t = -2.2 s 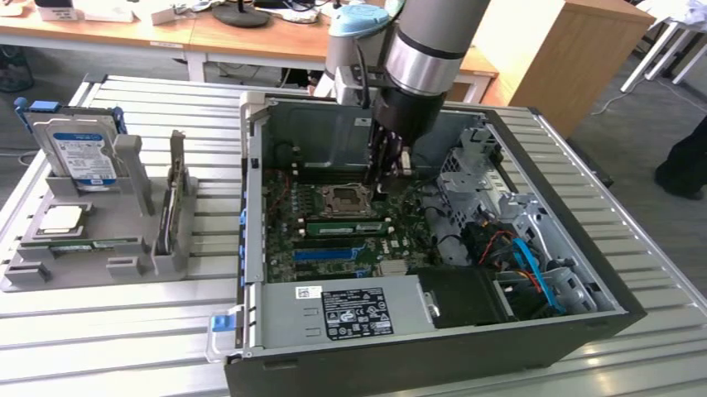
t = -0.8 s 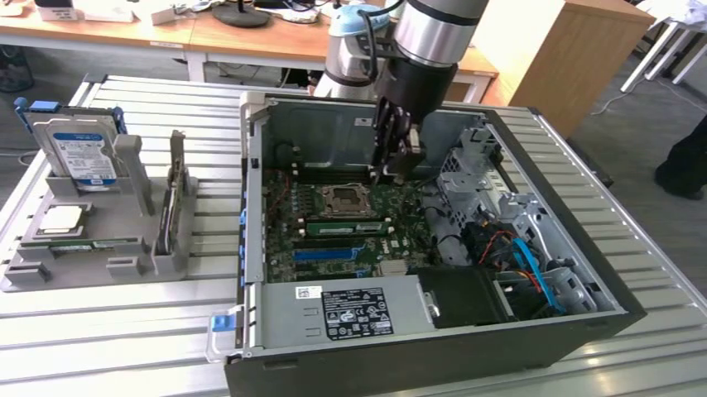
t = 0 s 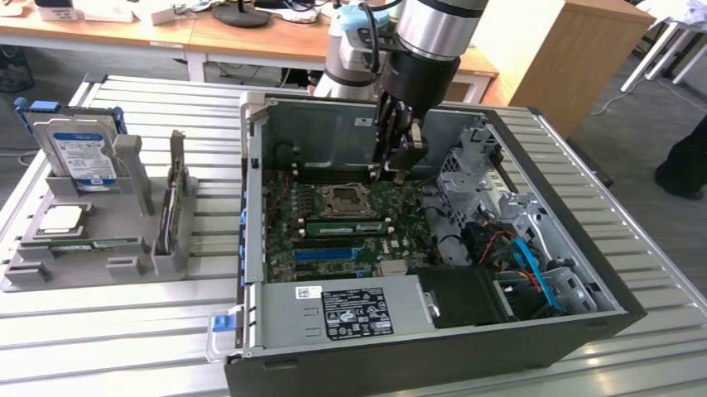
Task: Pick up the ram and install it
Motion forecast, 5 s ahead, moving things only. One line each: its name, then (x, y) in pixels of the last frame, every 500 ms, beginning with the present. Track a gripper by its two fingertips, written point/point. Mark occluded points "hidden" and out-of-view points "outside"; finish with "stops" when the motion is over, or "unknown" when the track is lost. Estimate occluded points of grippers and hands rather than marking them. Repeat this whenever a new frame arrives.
black robot gripper: (374, 178)/(384, 180) (375, 176)/(384, 178) (375, 175)/(384, 177) (378, 174)/(385, 176) (381, 173)/(388, 176) (385, 173)/(391, 175) (389, 172)/(394, 174) (391, 172)/(397, 175) (393, 173)/(398, 176) stops

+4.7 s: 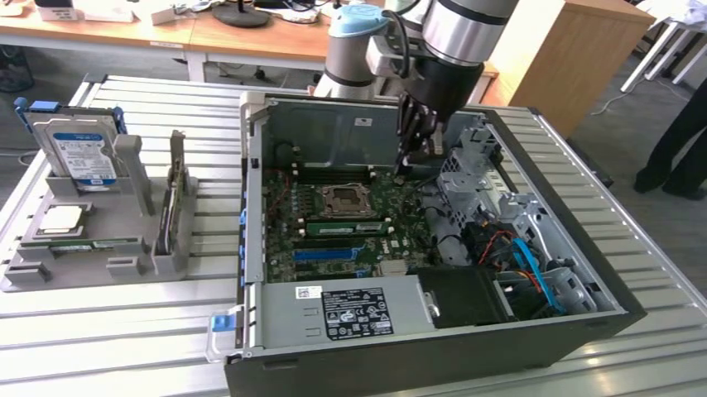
black robot gripper: (397, 174)/(401, 178) (396, 177)/(401, 181) (395, 180)/(400, 183) (395, 182)/(399, 185) (394, 184)/(398, 187) (394, 185)/(398, 189) (393, 187)/(397, 190) (392, 189)/(396, 192) (392, 191)/(395, 194) stops

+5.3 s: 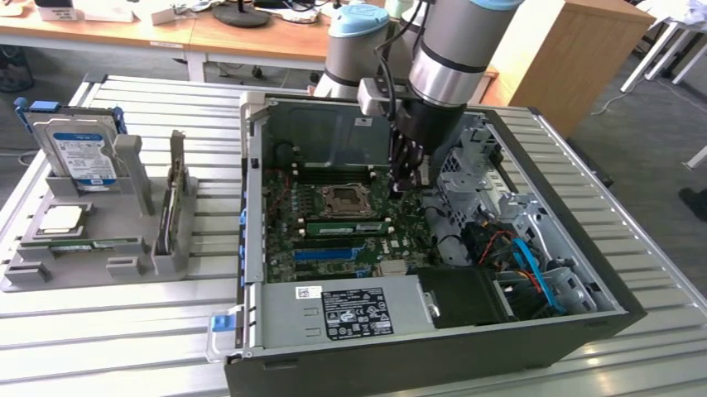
black robot gripper: (391, 196)/(394, 200) (391, 198)/(394, 201) (390, 200)/(393, 203) (390, 201)/(393, 205) (389, 203)/(393, 206) (389, 204)/(392, 208) (389, 206)/(392, 209) (390, 207)/(394, 210) stops

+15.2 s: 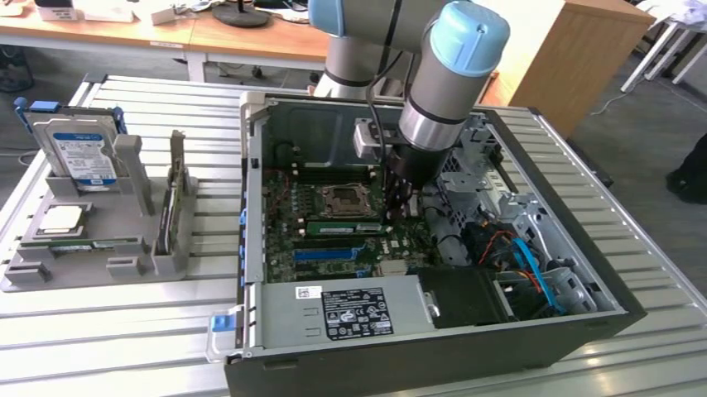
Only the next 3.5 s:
black robot gripper: (388, 224)/(391, 227) (388, 221)/(391, 225) (388, 219)/(392, 222) (389, 217)/(392, 220) (386, 215)/(389, 218) (382, 214)/(386, 217) (376, 213)/(379, 216) (368, 212)/(372, 215)

